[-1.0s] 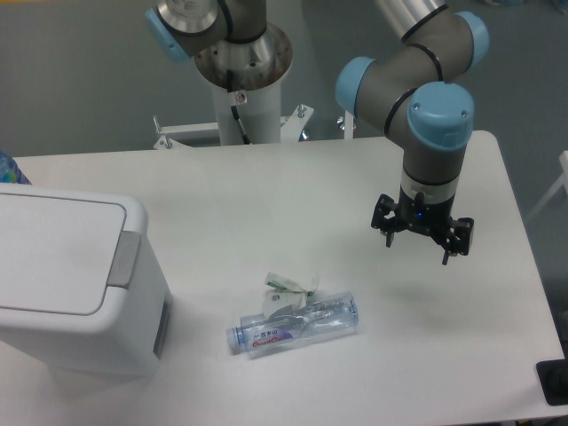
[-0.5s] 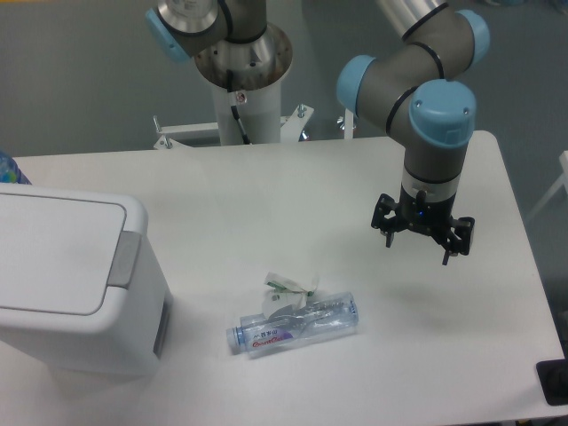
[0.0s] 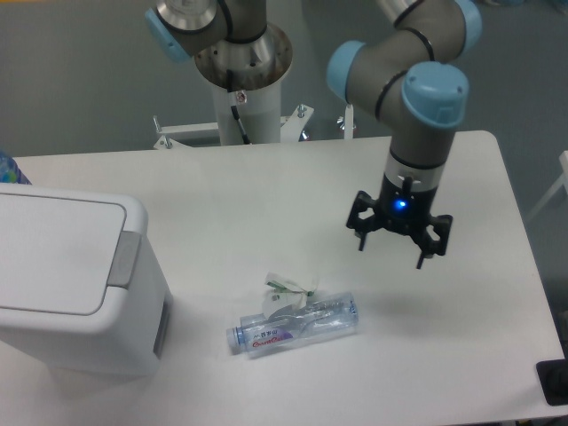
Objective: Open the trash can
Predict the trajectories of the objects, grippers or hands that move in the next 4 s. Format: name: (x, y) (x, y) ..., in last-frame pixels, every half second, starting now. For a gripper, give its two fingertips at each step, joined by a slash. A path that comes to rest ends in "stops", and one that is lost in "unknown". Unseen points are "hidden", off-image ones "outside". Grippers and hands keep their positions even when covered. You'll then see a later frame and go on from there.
white trash can lid: (51, 253) (51, 253) (51, 253) (51, 253) (50, 251) (43, 243) hidden hidden hidden
gripper: (417, 267)/(364, 250) (361, 267)/(303, 255) (282, 274)/(216, 261) (222, 272)/(153, 254) (202, 278)/(134, 259) (197, 284)/(131, 265) (197, 284)/(130, 265) (272, 285)/(204, 272) (400, 274)/(339, 264)

